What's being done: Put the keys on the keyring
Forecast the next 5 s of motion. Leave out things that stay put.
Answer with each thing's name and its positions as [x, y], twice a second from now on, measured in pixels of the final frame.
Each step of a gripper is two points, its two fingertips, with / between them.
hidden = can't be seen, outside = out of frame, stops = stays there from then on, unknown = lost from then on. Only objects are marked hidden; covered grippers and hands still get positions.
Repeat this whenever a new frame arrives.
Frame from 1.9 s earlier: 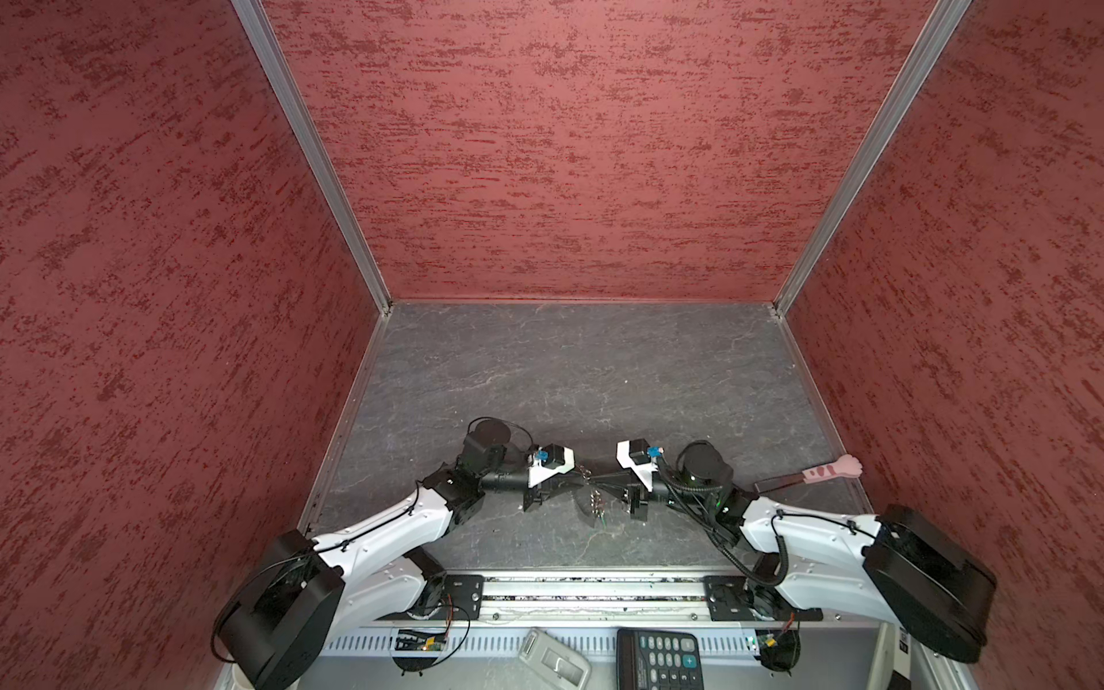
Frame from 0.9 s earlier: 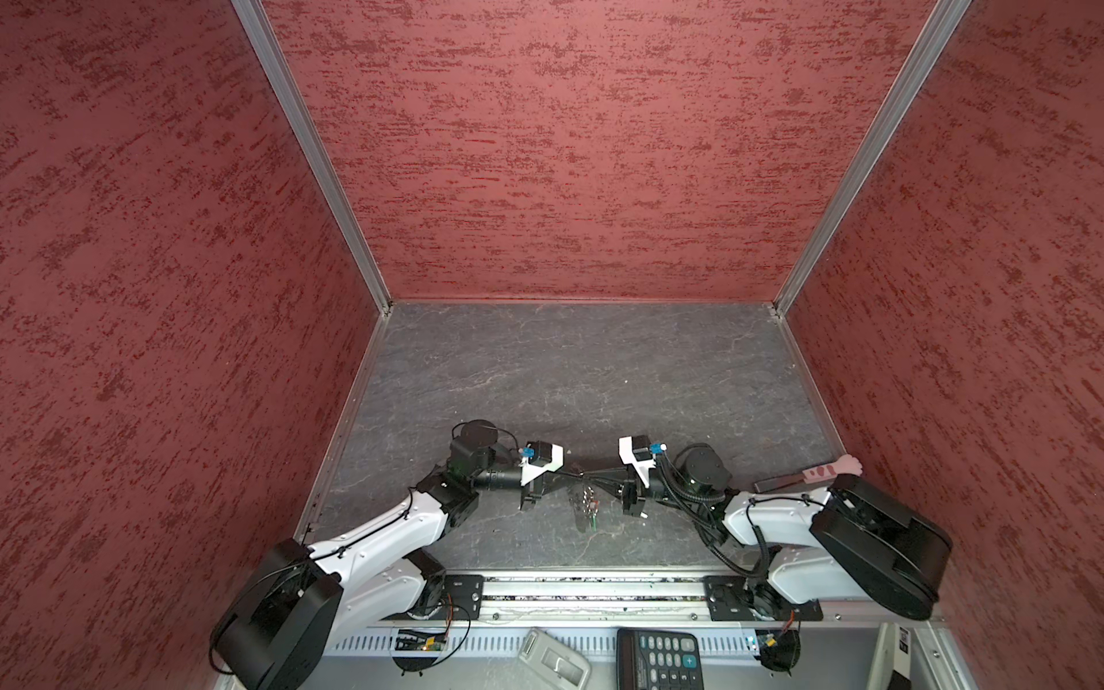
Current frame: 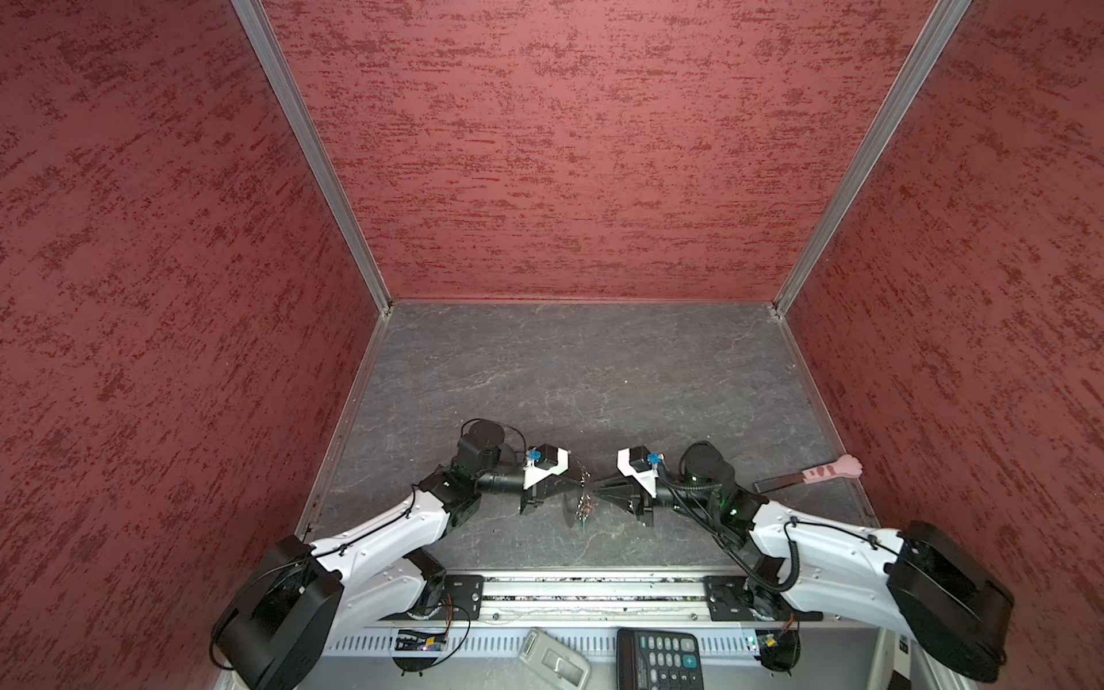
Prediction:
robot's right gripper: [593, 492]/[594, 485] [586, 489]/[586, 486] [586, 486]/[586, 486] [584, 482]/[584, 482] [589, 484]/[589, 477] [614, 468]/[619, 459] [619, 466]/[624, 463] stops

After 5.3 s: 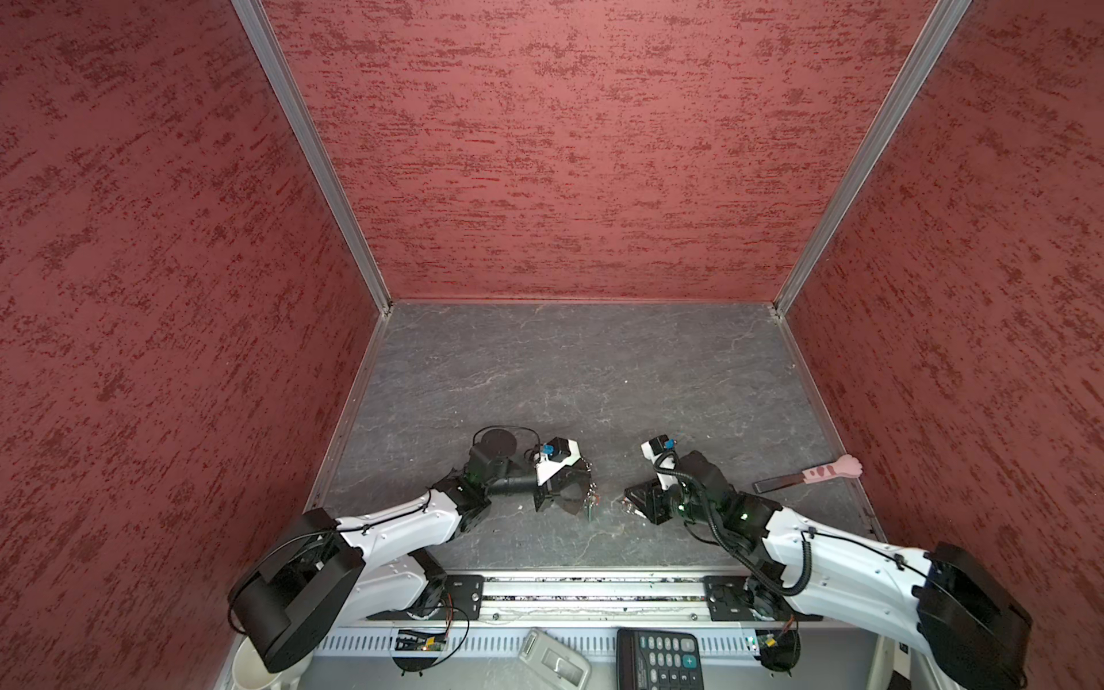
metal plate with keyrings: [573, 488] [573, 488] [573, 488] [573, 488] [573, 488] [573, 488] [576, 490] [586, 496] [588, 498] [585, 503] [585, 507]
small key with green tag: [590, 500] [589, 500] [588, 500] [588, 499] [588, 500] [588, 499] [590, 501] [597, 509] [598, 511] [593, 518] [591, 527]
small key with red tag: [633, 505] [633, 505] hidden hidden [622, 492] [615, 487] [608, 485] [602, 485] [599, 486] [598, 493] [595, 508]
robot's left gripper: [588, 474]/[588, 474] [588, 473]/[588, 473] [587, 473]/[587, 473] [587, 474]/[587, 474] [587, 474]/[587, 474] [587, 473]/[587, 473] [588, 474]/[588, 474] [591, 486]/[591, 486] [592, 487]/[592, 487] [588, 498]/[588, 498] [586, 505]/[586, 505]
robot's right gripper: [625, 494]/[631, 491] [618, 504]/[626, 500] [617, 505]/[625, 501] [624, 498]/[624, 498] [622, 491]/[622, 491] [620, 485]/[620, 485] [612, 477]/[612, 477] [605, 479]/[605, 479] [600, 479]/[600, 479] [604, 483]/[604, 483] [601, 504]/[601, 504]

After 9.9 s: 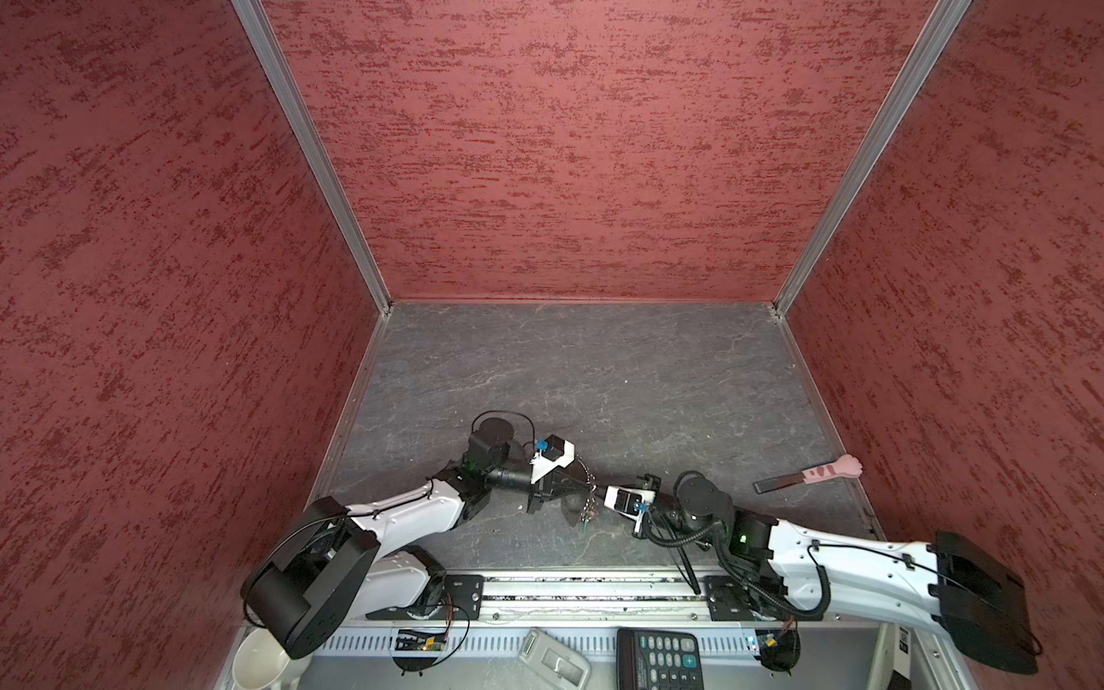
small key with red tag: [592, 493] [594, 499] [594, 505] [591, 510] stops
robot's left gripper: [588, 488]/[588, 488] [590, 493]/[590, 493] [590, 501]/[590, 501] [590, 507]/[590, 507] [590, 506]/[590, 506] [590, 504]/[590, 504] [589, 503]/[589, 503] [589, 501]/[589, 501] [589, 503]/[589, 503] stops

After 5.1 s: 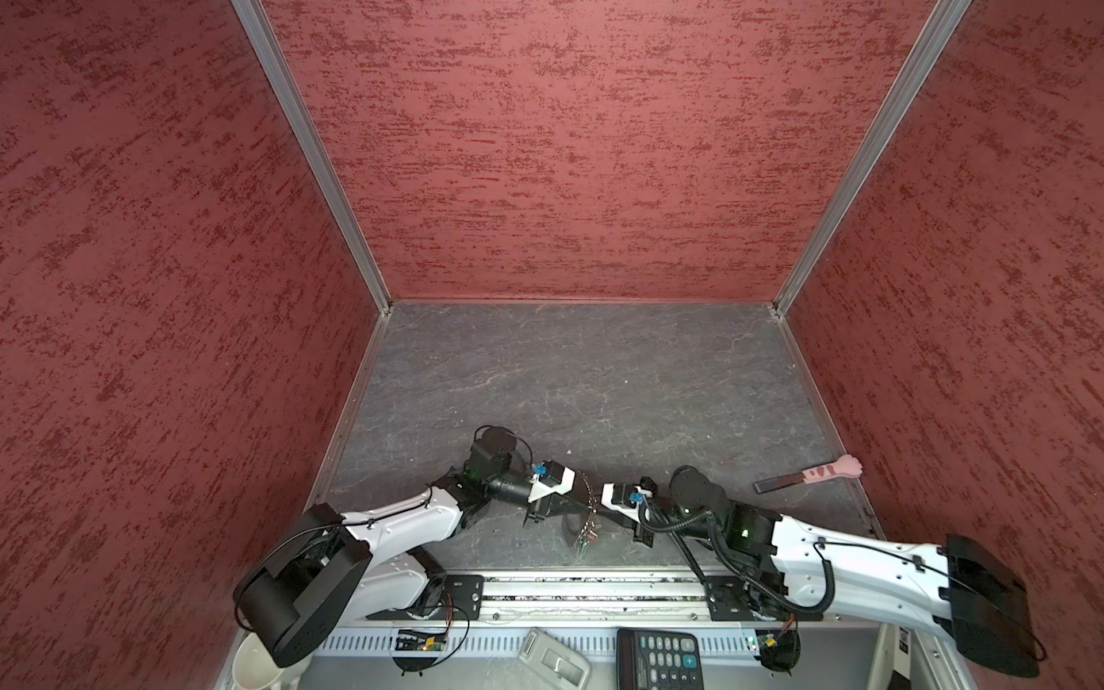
robot's right gripper: [594, 512]/[596, 499] [592, 518]/[594, 503] [593, 514]/[593, 508] [596, 506]/[596, 504] [600, 498]/[600, 497] [603, 489]/[603, 488] [603, 481]/[608, 471] [603, 503]/[606, 487] [597, 521]/[597, 504] [595, 526]/[594, 510] [593, 521]/[593, 514]

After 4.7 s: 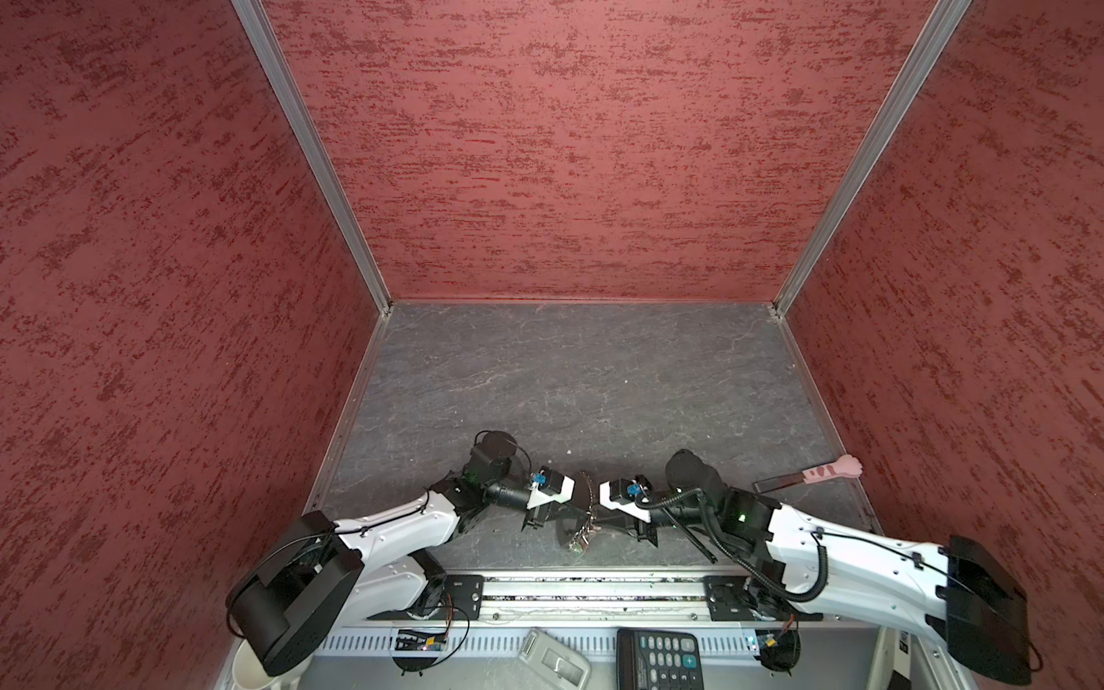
small key with green tag: [581, 536] [581, 527] [582, 519] [583, 516] [586, 514] [585, 520] stops
robot's right gripper: [593, 525]/[593, 510] [593, 517]/[593, 515] [596, 503]/[596, 503] [597, 499]/[597, 499] [598, 494]/[599, 493] [608, 474]/[609, 473] [605, 492]/[608, 484] [598, 510]/[598, 500] [594, 512]/[594, 502] stops

